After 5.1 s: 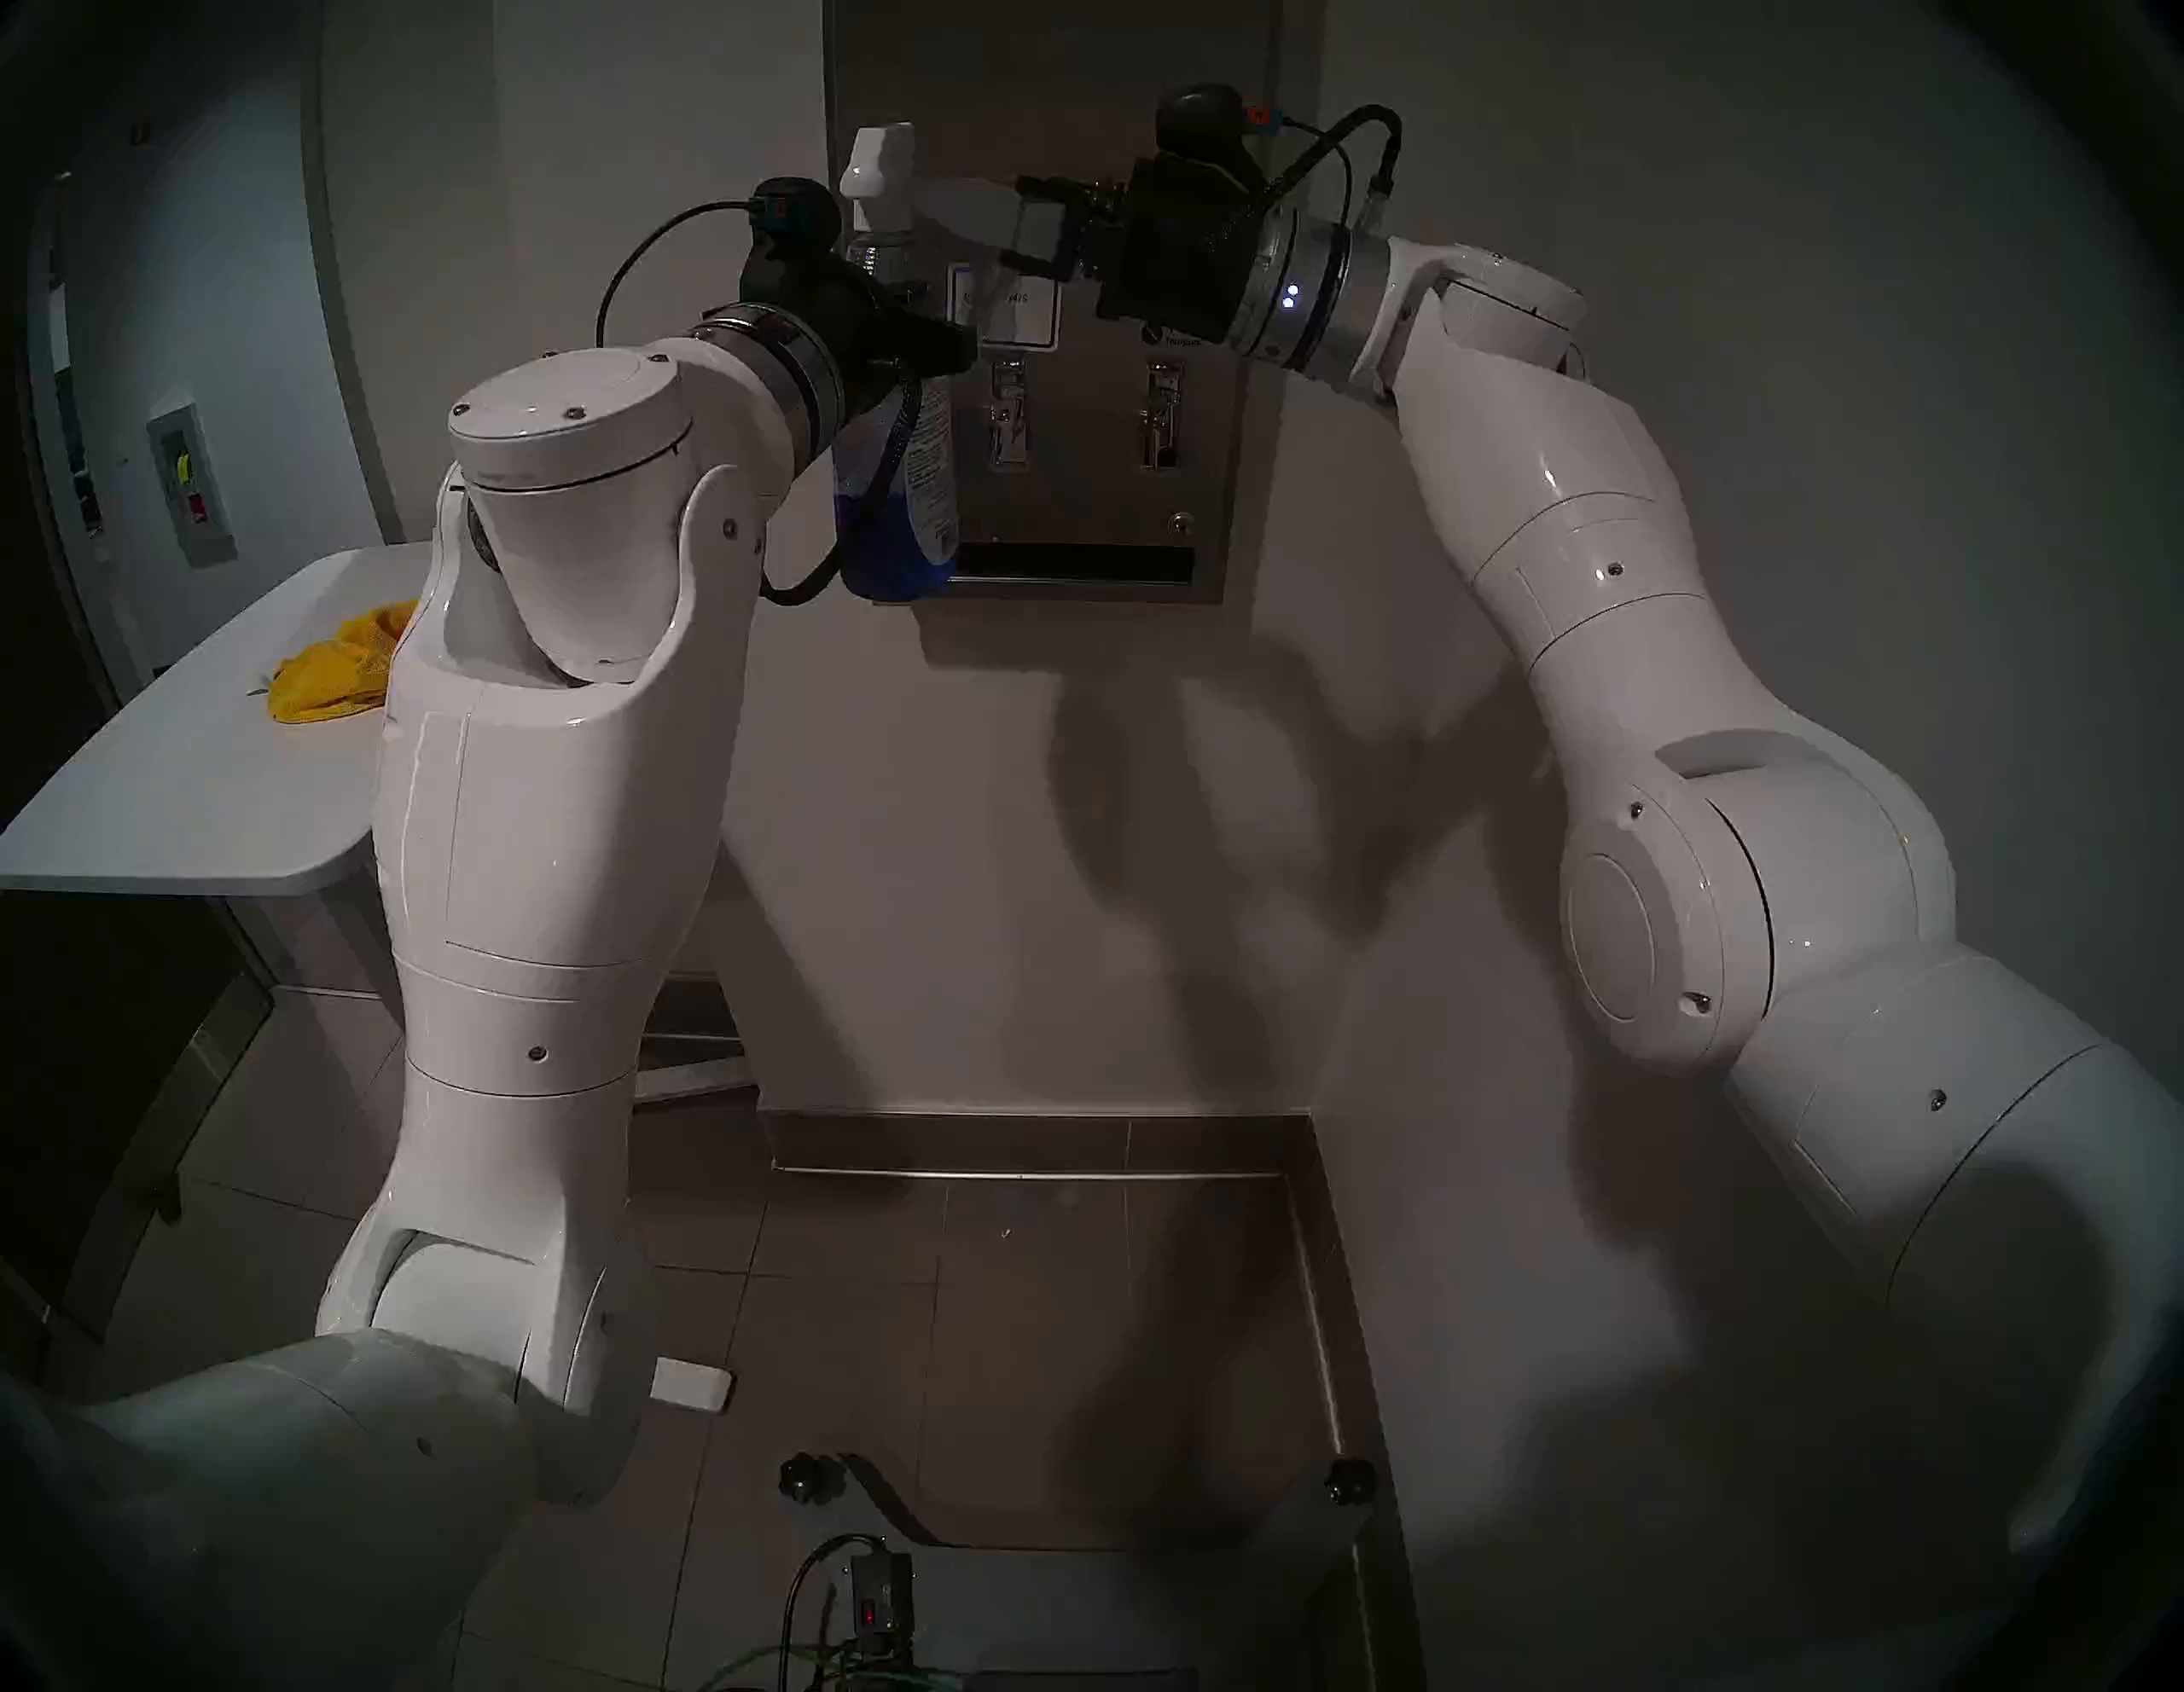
robot's right gripper: [1010, 195]/[990, 202] [994, 172]/[984, 185] [1012, 173]/[996, 194] [1002, 174]/[966, 203] [1012, 213]/[973, 235] [990, 192]/[954, 212] [983, 218]/[941, 234] [963, 208]/[918, 225] [917, 203]/[871, 221] stops

